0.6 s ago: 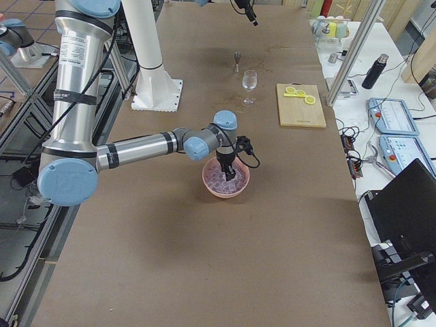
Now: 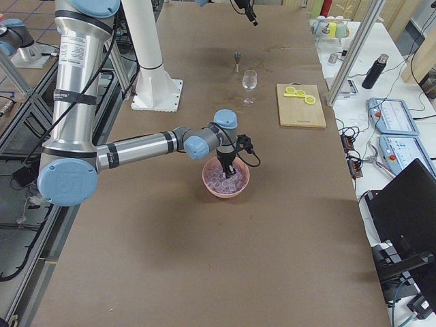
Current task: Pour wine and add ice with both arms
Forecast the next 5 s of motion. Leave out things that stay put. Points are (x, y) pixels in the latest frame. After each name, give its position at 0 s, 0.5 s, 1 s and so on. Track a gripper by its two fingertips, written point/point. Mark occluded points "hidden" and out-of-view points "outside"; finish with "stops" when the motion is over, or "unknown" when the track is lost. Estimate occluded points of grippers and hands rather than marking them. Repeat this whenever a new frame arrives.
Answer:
clear ice cube: (231, 176) (242, 155) (253, 133) (255, 113) (255, 93) (253, 84) (249, 77) (248, 73) (250, 74) (252, 76) (250, 83)
robot's left gripper: (255, 20)/(256, 27) (256, 17)/(257, 24) (264, 4)/(264, 11) outside/(262, 8) outside outside outside outside outside outside outside
robot's right gripper: (227, 173)/(229, 178) (235, 160)/(238, 165) (249, 130)/(251, 136) (256, 96)/(257, 102) (252, 79)/(252, 85) (246, 71)/(247, 76) (249, 69)/(249, 74) (253, 67)/(253, 72) (253, 66)/(254, 73) (251, 60)/(253, 75) (254, 75)/(256, 90)

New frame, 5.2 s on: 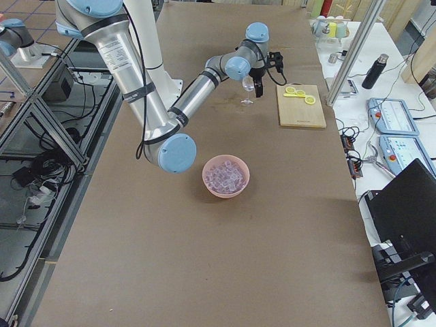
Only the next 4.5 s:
robot's right gripper: (256, 90)/(260, 105) (259, 138)/(268, 155) (254, 186)/(263, 206) (247, 204)/(254, 224) (241, 213)/(246, 236) (243, 212)/(247, 235) stops

